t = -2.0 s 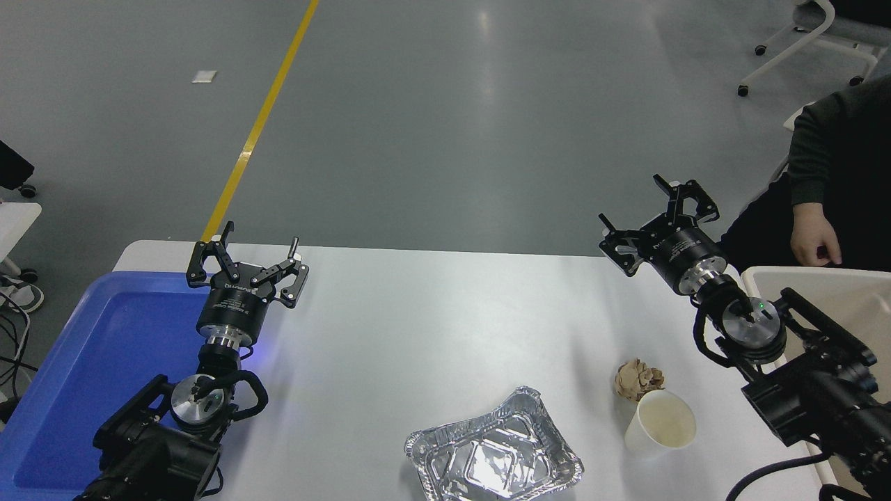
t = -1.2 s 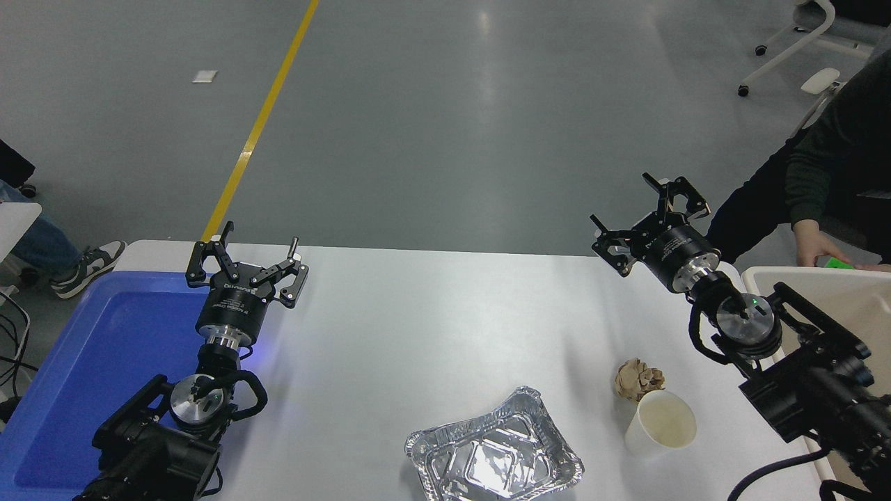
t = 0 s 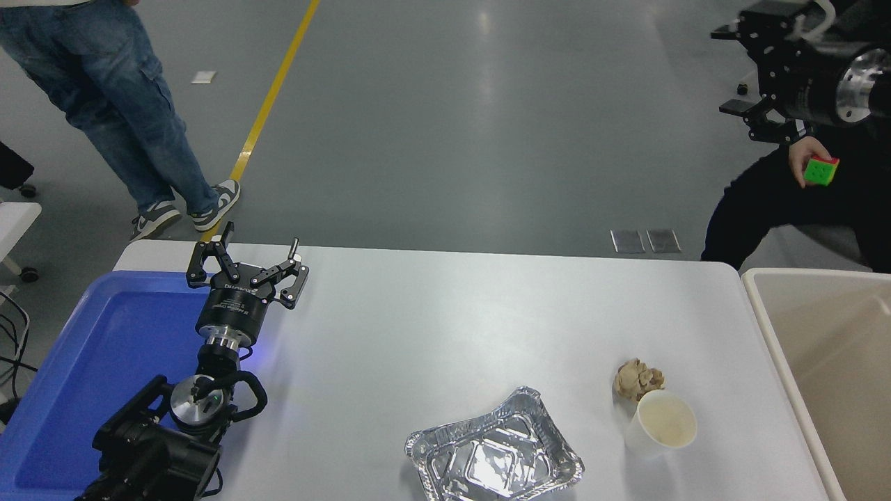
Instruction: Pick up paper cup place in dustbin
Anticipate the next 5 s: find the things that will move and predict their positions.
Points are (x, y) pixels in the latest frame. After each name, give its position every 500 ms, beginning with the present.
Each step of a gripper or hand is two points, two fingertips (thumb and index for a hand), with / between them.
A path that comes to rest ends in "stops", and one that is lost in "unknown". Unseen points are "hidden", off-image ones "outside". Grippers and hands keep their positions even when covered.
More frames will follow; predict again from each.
white paper cup: (660, 424) (660, 424) (660, 424) (660, 424) (660, 424) (660, 424) (660, 424) (660, 424) (680, 424) (702, 395) (769, 303)
colourful puzzle cube: (821, 171) hidden (789, 163) (796, 173) (809, 210) (817, 260) (821, 266) (836, 259) (839, 259) (843, 262) hidden
human hand on the left: (831, 159)/(805, 185) outside (788, 149)/(775, 182) (796, 161)/(784, 192) (816, 200)/(797, 223) (827, 253)/(803, 265) (827, 259)/(803, 269) (834, 256)/(813, 267) (851, 248)/(820, 266) (832, 257)/(811, 269) (839, 255)/(820, 265)
human hand on the right: outside outside outside outside (834, 221)/(844, 238) (835, 249)/(843, 259) (839, 256)/(849, 266) (853, 255)/(856, 266) (859, 252)/(856, 264) (860, 258)/(862, 268) outside
robot's right gripper: (721, 39)/(722, 109) (678, 134)/(731, 174) (703, 274)/(777, 281) (735, 342)/(814, 335) (730, 369)/(803, 363) (702, 394)/(768, 392) (686, 415)/(748, 414) (687, 421)/(721, 420) (702, 429)/(702, 429) (714, 407)/(714, 407) (782, 321)/(782, 321)

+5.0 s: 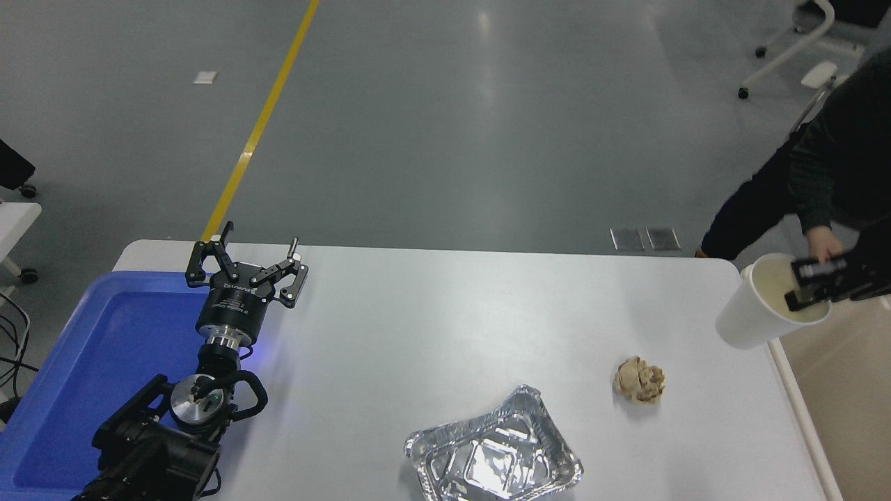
white paper cup: (771, 301) (839, 223) (879, 155) hidden hidden (885, 355) (883, 374) hidden hidden hidden hidden
colourful puzzle cube: hidden hidden (866, 255) (852, 259) (851, 267) hidden (847, 267) (850, 261) (864, 258) (852, 262) (846, 263)
human hand on the left: (840, 255)/(820, 264) outside (859, 241)/(845, 264) (851, 246)/(829, 266) (838, 259)/(816, 270) (843, 262)/(813, 272) (845, 257)/(818, 270) (848, 250)/(823, 266) (858, 246)/(846, 267) (853, 251)/(830, 267) (846, 252)/(823, 268)
human hand on the right: outside (852, 264)/(862, 271) outside (867, 257)/(873, 267) (860, 260)/(867, 269) (854, 261)/(861, 271) (865, 262)/(869, 271) (869, 259)/(874, 268) outside (866, 253)/(876, 268) (869, 262)/(872, 270)
robot's right gripper: (783, 319)/(783, 319) (863, 241)/(863, 241) outside outside outside outside outside outside (879, 191)/(872, 249) (764, 117)/(803, 162) (684, 158)/(751, 170)

